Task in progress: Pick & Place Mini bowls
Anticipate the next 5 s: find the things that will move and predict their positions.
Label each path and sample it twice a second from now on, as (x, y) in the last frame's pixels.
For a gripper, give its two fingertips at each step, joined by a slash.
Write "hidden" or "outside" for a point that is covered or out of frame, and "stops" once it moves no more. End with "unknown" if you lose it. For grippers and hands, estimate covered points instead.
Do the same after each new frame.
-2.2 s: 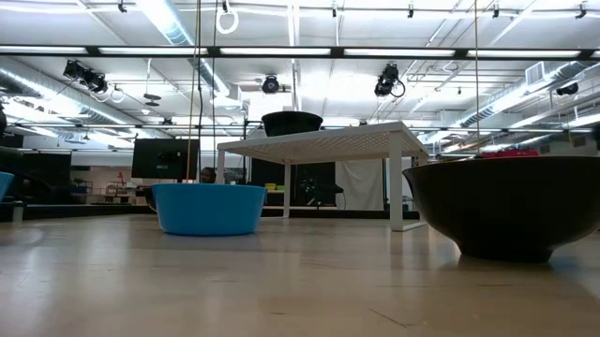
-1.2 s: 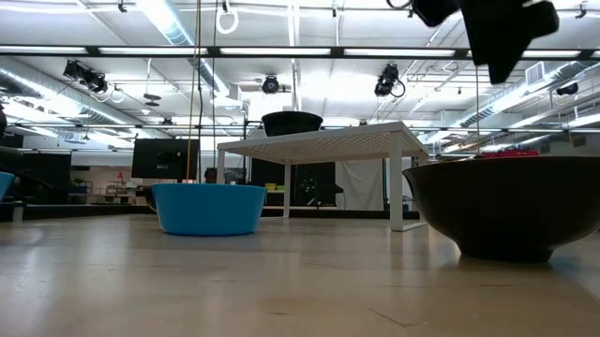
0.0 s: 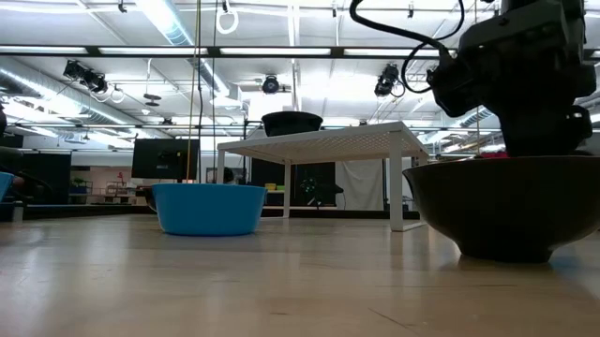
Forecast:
black mini bowl: (507, 208) (510, 208) (520, 194) (510, 112) (468, 22) (426, 25) (381, 29) (315, 11) (311, 10) (302, 34) (280, 49)
robot's left gripper: outside outside outside outside outside outside outside outside (237, 7)/outside (225, 39)/(237, 17) (220, 46)/(232, 25)
robot's right gripper: (522, 192)/(533, 202) (528, 194)/(532, 198) (528, 192)/(529, 193) (517, 102)/(517, 102) (497, 31)/(497, 31) (466, 47)/(466, 47) (425, 43)/(425, 43) (351, 21)/(351, 21) (336, 5)/(336, 5) (347, 43)/(347, 43) (312, 48)/(312, 48)

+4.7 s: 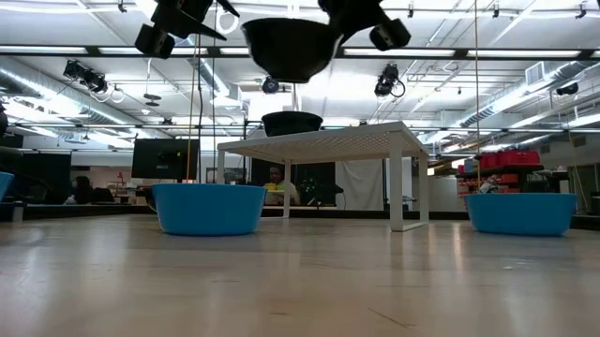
black mini bowl: (292, 49) (273, 49) (271, 52) (274, 59) (270, 52) (268, 47) (268, 39) (265, 33) (247, 34) (234, 42) (242, 56)
robot's left gripper: (225, 40)/(237, 19) (220, 47)/(232, 25) (230, 68)/(243, 48) (236, 62)/(242, 53) (236, 59)/(239, 55) (233, 58)/(233, 57) (230, 49)/(231, 48) (235, 58)/(236, 57) (220, 52)/(220, 51) (198, 50)/(199, 49) (214, 65)/(215, 64)
robot's right gripper: (329, 50)/(329, 50) (309, 52)/(309, 52) (307, 53)/(307, 53) (315, 57)/(315, 57) (312, 50)/(315, 53) (310, 42)/(319, 55) (330, 58)/(341, 72) (370, 63)/(378, 75) (391, 57)/(398, 69) stops

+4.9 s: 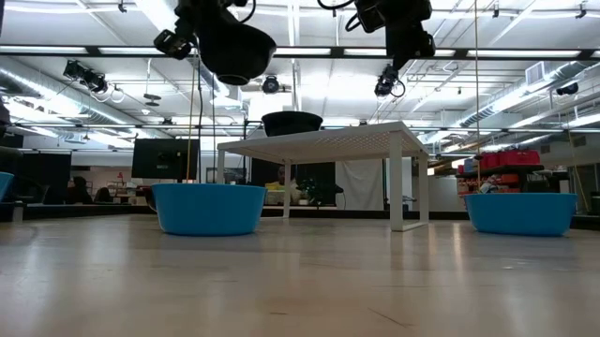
black mini bowl: (237, 52) (259, 72) (268, 73) (279, 77) (287, 88) (286, 104) (291, 113) (292, 117) stops
robot's left gripper: (210, 61)/(211, 60) (234, 77)/(234, 77) (246, 79)/(247, 79) (257, 78)/(258, 78) (267, 88)/(268, 87) (262, 103)/(262, 102) (268, 112)/(269, 112) (265, 114)/(271, 110) (258, 117)/(269, 111) (253, 89)/(264, 82) (234, 45)/(241, 35)
robot's right gripper: (392, 57)/(397, 69) (390, 57)/(396, 69) (388, 57)/(394, 69) (387, 56)/(393, 69) (387, 56)/(393, 69) (385, 56)/(391, 68) (383, 56)/(389, 68) (383, 56)/(389, 68) (383, 56)/(389, 68) (380, 55)/(385, 68) (373, 53)/(378, 66)

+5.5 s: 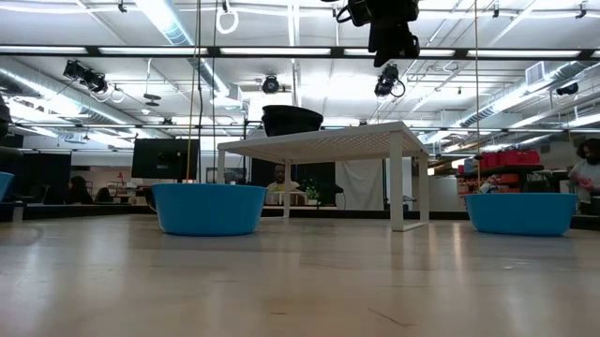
black mini bowl: (172, 199) (172, 199) (172, 199) (172, 199) (172, 199) (172, 199) (172, 199) (172, 199) (172, 199) (173, 198) (164, 183)
robot's left gripper: outside outside (196, 39)/(200, 35) (199, 50)/(202, 45) (176, 96)/(179, 91) (163, 131)/(161, 127) (166, 159)/(162, 157) (170, 182)/(166, 182) (161, 204)/(157, 205) (164, 203)/(162, 203) (154, 190)/(154, 190)
robot's right gripper: (373, 53)/(378, 66) (373, 50)/(378, 63) (373, 50)/(378, 63) (374, 50)/(378, 63) (373, 50)/(378, 63) (371, 49)/(376, 63) (371, 49)/(376, 63) (371, 49)/(376, 63) (370, 46)/(376, 60) (367, 37)/(371, 52) (369, 36)/(373, 52)

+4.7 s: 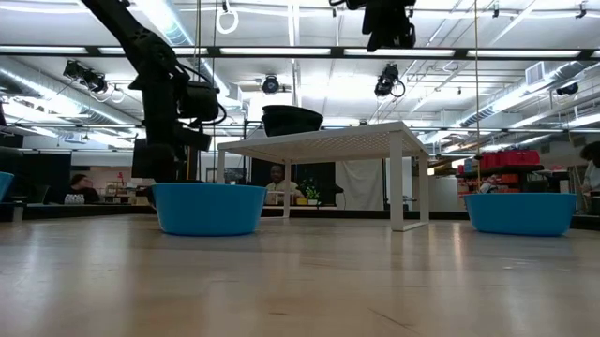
black mini bowl: (173, 198) (158, 173) (176, 128) (179, 96) (201, 86) (243, 80) (278, 79) (288, 93) (289, 104) stops
robot's left gripper: (164, 202)/(163, 203) (152, 173)/(152, 173) (170, 123)/(169, 123) (165, 91)/(165, 91) (191, 84)/(190, 84) (235, 76)/(235, 76) (265, 80)/(264, 80) (272, 95)/(271, 95) (273, 107)/(272, 107) (276, 106)/(269, 107) (287, 86)/(279, 86)
robot's right gripper: (367, 36)/(372, 51) (369, 36)/(373, 52) (370, 36)/(373, 52) (392, 45)/(395, 59) (408, 19)/(410, 33) (418, 14)/(420, 28) stops

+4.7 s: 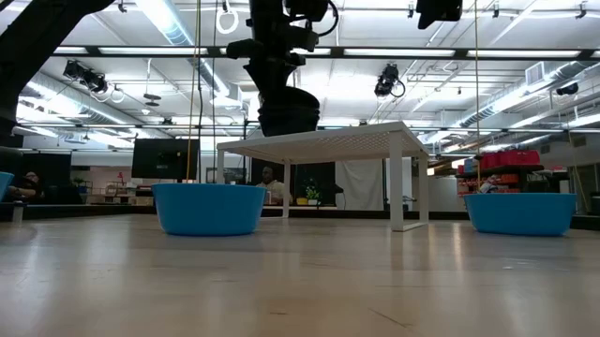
robot's left gripper: (277, 105)/(269, 105) (284, 77)/(275, 77) (283, 87)/(277, 86) (281, 98)/(275, 97) (287, 70)/(286, 64) (290, 27)/(291, 11) (227, 13)/outside (148, 41)/(154, 26) (75, 87)/(74, 74) outside outside
robot's right gripper: (420, 15)/(422, 29) (417, 14)/(419, 28) (413, 12)/(415, 27) (415, 9)/(417, 24) (409, 6)/(410, 21) (403, 2)/(405, 18) outside/(391, 12) outside/(382, 7) stops

